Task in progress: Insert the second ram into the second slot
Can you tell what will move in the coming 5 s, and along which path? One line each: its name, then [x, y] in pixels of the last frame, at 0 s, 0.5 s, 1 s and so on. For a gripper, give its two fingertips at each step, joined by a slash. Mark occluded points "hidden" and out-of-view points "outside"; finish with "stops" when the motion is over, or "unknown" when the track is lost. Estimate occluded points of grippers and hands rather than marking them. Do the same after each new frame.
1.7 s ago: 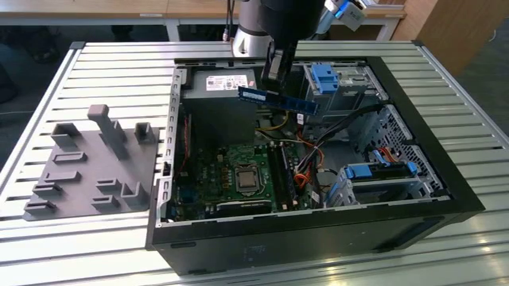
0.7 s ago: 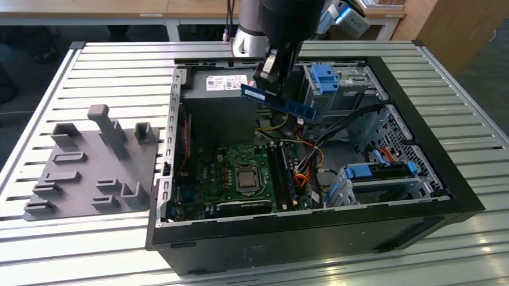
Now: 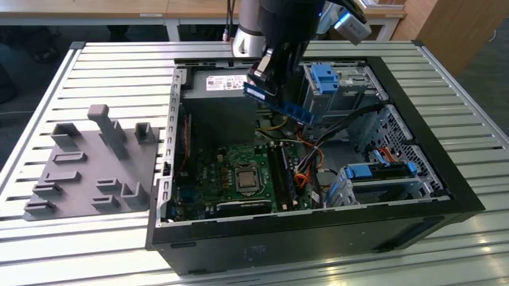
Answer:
blue RAM stick: [278, 103] [278, 104] [278, 104] [278, 106] [278, 108] [279, 110] [279, 112] [280, 115] [280, 119] [280, 124] [280, 129]
gripper: [274, 110]/[273, 111] [274, 110]/[273, 112] [274, 111]/[273, 112] [275, 111]/[273, 112] [275, 112]/[273, 113] [275, 112]/[273, 113] [275, 113]/[273, 113] [275, 113]/[273, 114] [276, 115]/[273, 116] [276, 118]/[273, 118] [276, 121]/[274, 121]

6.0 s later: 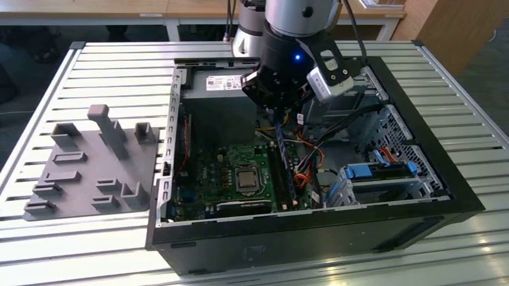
blue RAM stick: [281, 140] [281, 142] [281, 145] [282, 149] [282, 152] [282, 155] [282, 158] [282, 161] [283, 163] stops
gripper: [279, 129]/[277, 129] [279, 130]/[277, 130] [279, 135]/[277, 135] [281, 139]/[279, 139] [282, 142]/[280, 142] [282, 145]/[280, 145] [281, 148]/[279, 148] [282, 153]/[280, 153] [283, 155]/[281, 155] [283, 157]/[281, 157] [283, 159]/[281, 160]

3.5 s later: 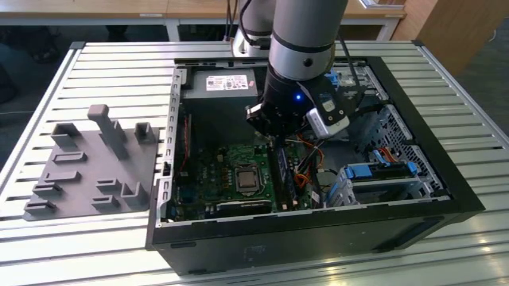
blue RAM stick: [282, 161] [283, 163] [283, 164] [283, 166] [284, 167] [284, 169] [285, 171] stops
gripper: [282, 153]/[280, 153] [283, 155]/[281, 155] [283, 157]/[281, 157] [283, 159]/[281, 160] [283, 160]/[281, 160] [283, 164]/[281, 164] [283, 167]/[281, 167] [283, 169]/[281, 169] stops

